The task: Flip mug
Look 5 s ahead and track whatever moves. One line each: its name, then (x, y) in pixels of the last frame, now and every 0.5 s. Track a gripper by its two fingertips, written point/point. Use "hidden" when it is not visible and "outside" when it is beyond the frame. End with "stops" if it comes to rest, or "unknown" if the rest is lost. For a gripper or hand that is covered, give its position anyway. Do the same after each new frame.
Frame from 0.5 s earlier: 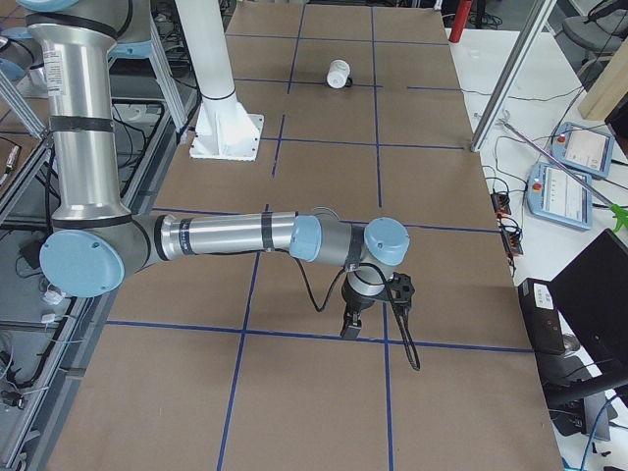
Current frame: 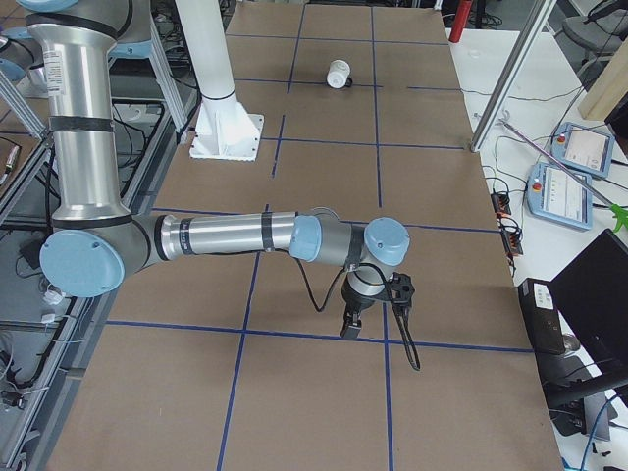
white mug with black handle: (339, 75) (339, 75) (339, 75) (339, 75) (339, 75) (339, 75) (338, 75) (336, 77) (337, 77) (339, 81) (342, 93)
left gripper: outside outside (359, 17)/(359, 13) (354, 42)/(354, 42) (347, 51)/(347, 54) (341, 60)/(341, 66) (336, 65)/(336, 71) (333, 72)/(333, 73) (336, 72)/(336, 73) (340, 78)/(340, 79) (345, 94)/(344, 93)

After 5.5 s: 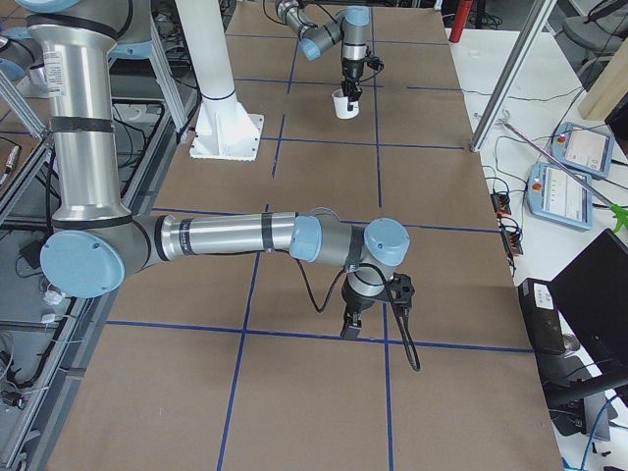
white mug with black handle: (345, 104) (345, 122) (342, 130) stops
left gripper: (350, 110)/(349, 107) (348, 131)/(347, 128) (345, 138)/(344, 135) (356, 96)/(356, 92) (367, 58)/(367, 53) outside outside outside outside outside outside

